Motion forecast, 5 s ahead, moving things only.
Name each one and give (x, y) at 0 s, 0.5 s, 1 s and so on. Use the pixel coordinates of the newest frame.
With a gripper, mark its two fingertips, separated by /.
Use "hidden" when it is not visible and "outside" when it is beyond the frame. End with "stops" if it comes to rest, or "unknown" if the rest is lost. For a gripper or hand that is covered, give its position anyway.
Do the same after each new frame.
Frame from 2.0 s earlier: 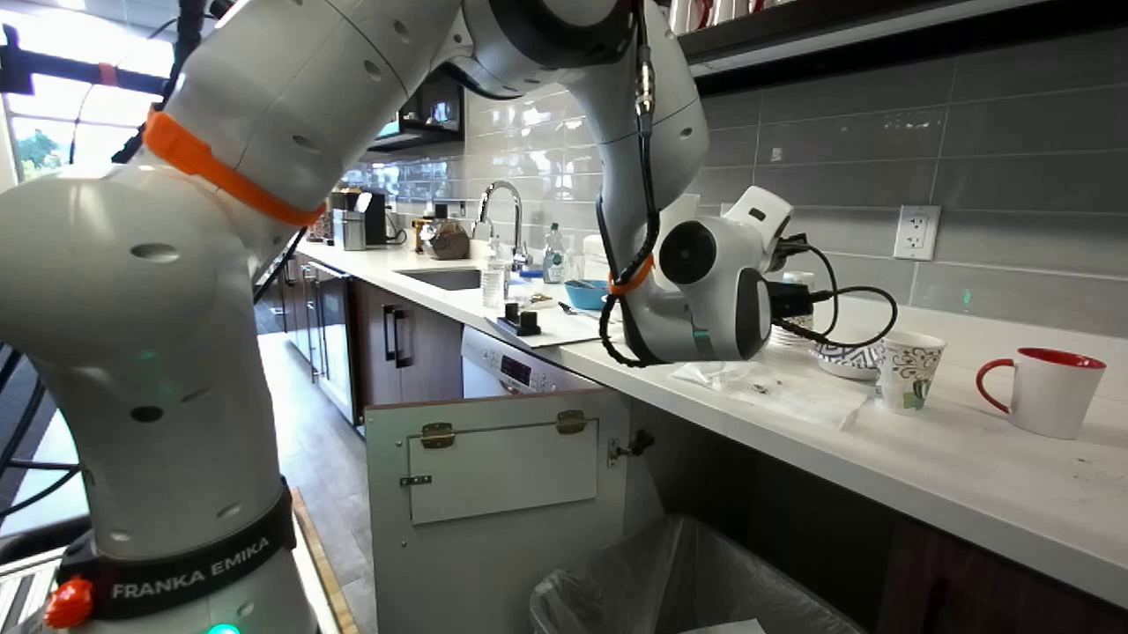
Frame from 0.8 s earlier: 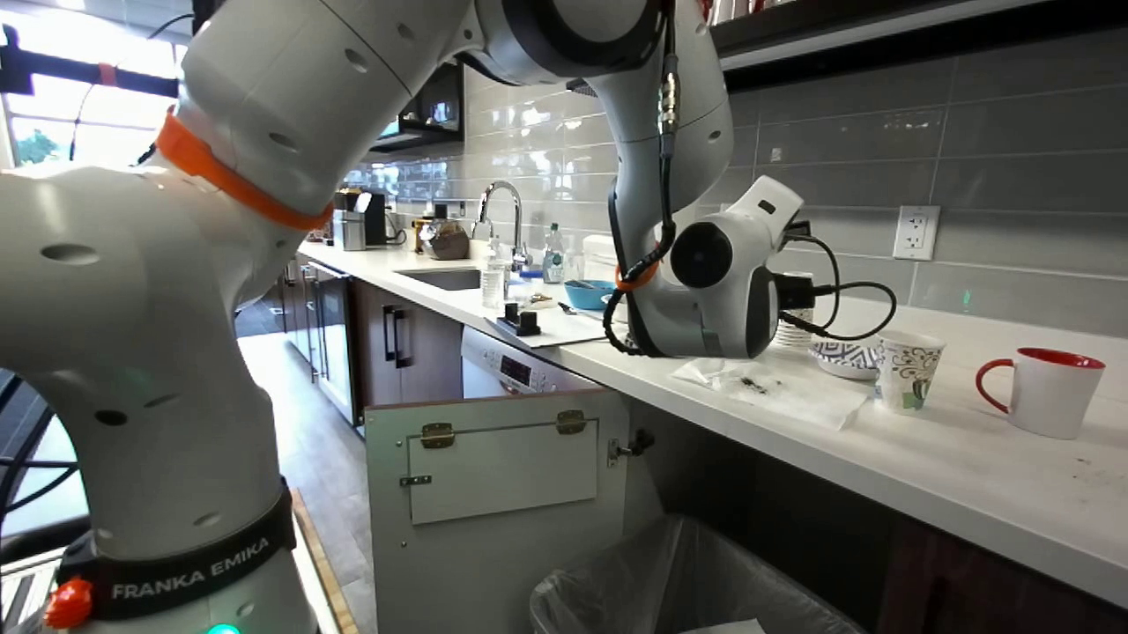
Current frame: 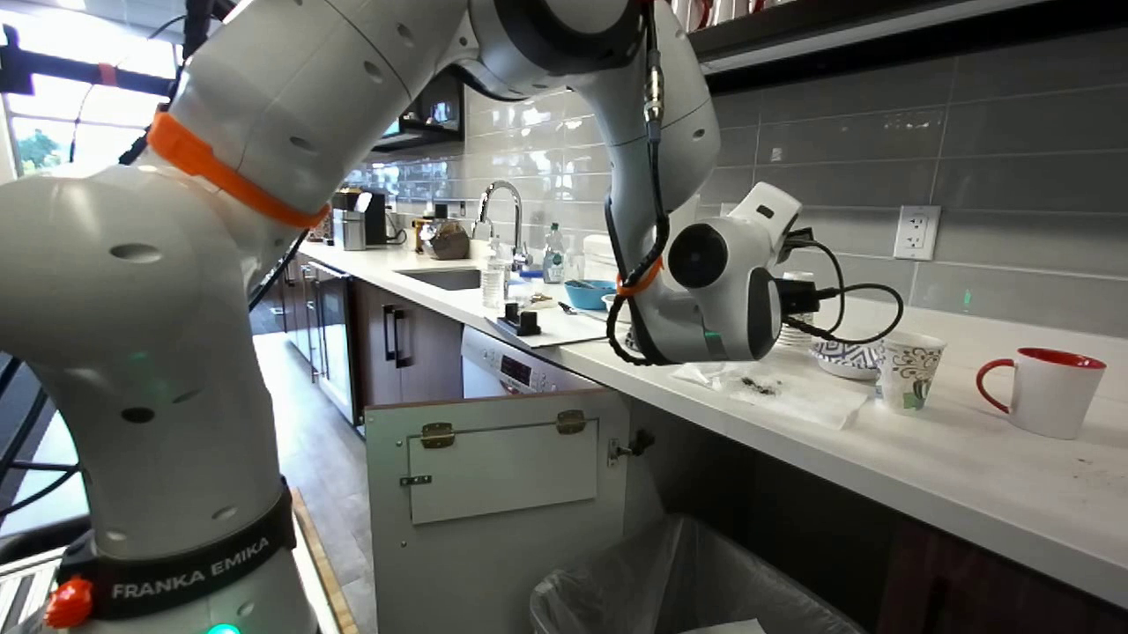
small white coffee pod: hidden hidden hidden hidden hidden hidden hidden hidden (780, 278) (775, 287) (802, 291)
gripper: (787, 241)/(765, 246) (787, 212)/(765, 217) (805, 241)/(783, 246) (794, 246)/(772, 251) (784, 193)/(761, 198) (787, 217)/(764, 222) (795, 238)/(774, 245) (800, 264)/(779, 273) (795, 281)/(774, 290) (791, 296)/(770, 305) (820, 301)/(798, 312)

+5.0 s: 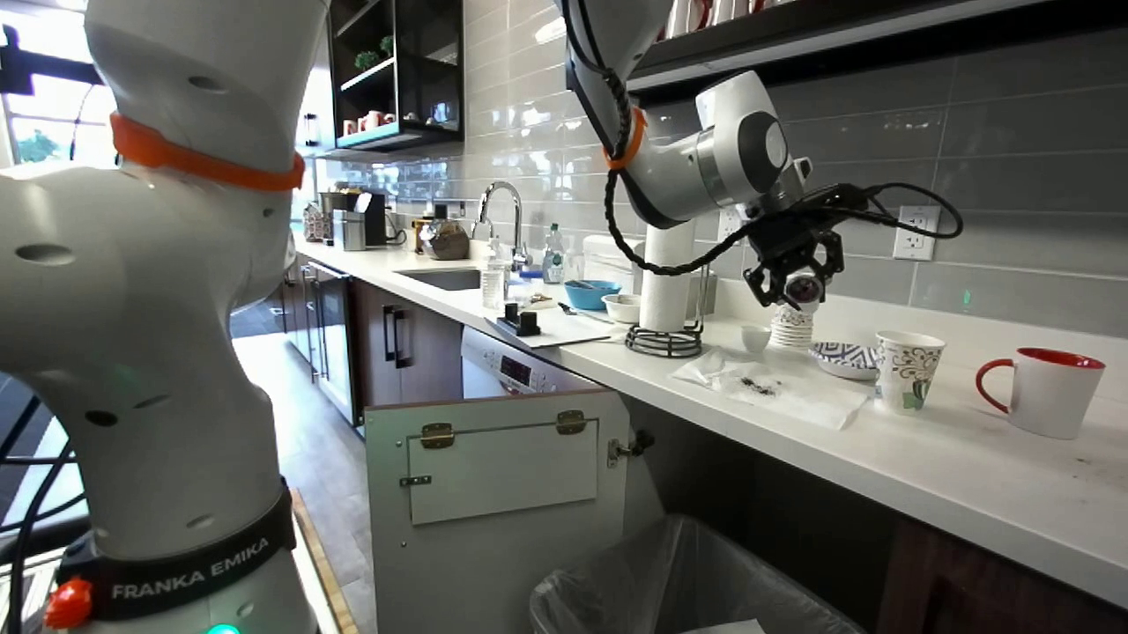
small white coffee pod: (802, 291) (841, 299) (853, 313) (850, 316) (846, 314) (817, 343) (777, 382) (738, 422) hidden hidden hidden
gripper: (820, 301)/(798, 312) (865, 311)/(840, 323) (878, 329)/(851, 339) (871, 331)/(843, 339) (862, 330)/(835, 337) (863, 330)/(834, 336) (790, 431)/(762, 431) (758, 446)/(730, 444) (763, 431)/(709, 429) (774, 407)/(710, 412) (800, 331)/(739, 350)

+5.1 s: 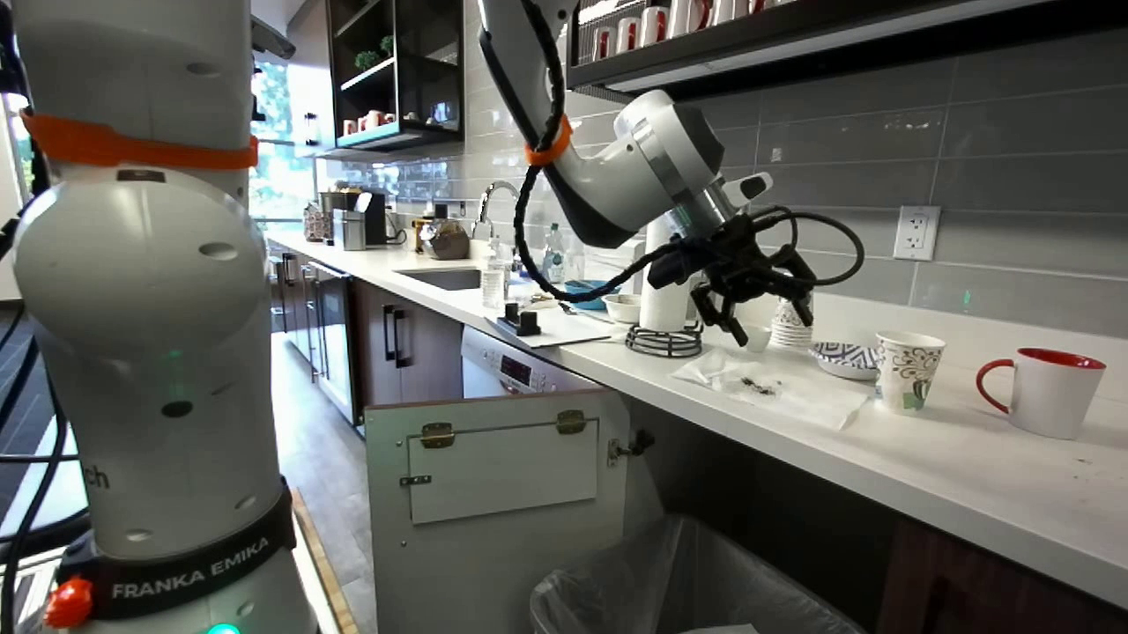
stained white paper towel: (775, 387) (775, 387) (775, 387) (775, 387) (775, 387) (773, 388) (772, 389) (766, 392) (757, 396) (739, 411) (716, 447)
gripper: (806, 322)/(746, 342) (833, 303)/(776, 314) (803, 331)/(752, 327) (792, 336)/(739, 335) (792, 353)/(741, 351) (798, 375)/(747, 371) (796, 384)/(746, 379) (790, 393)/(739, 387) (783, 403)/(732, 395) (764, 412)/(713, 402) (748, 421)/(696, 411)

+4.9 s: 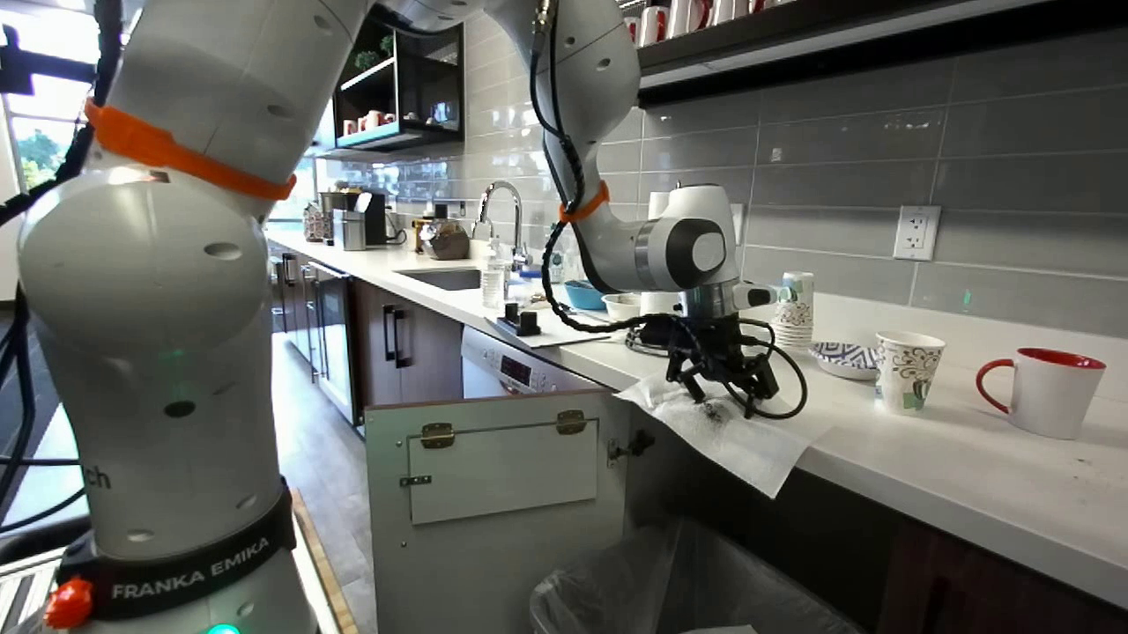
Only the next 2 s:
stained white paper towel: (723, 424) (681, 582) (724, 625) stops
gripper: (750, 420)/(698, 410) (735, 435)/(681, 425) (729, 437)/(674, 429) (730, 398)/(677, 393) (718, 315)/(675, 312)

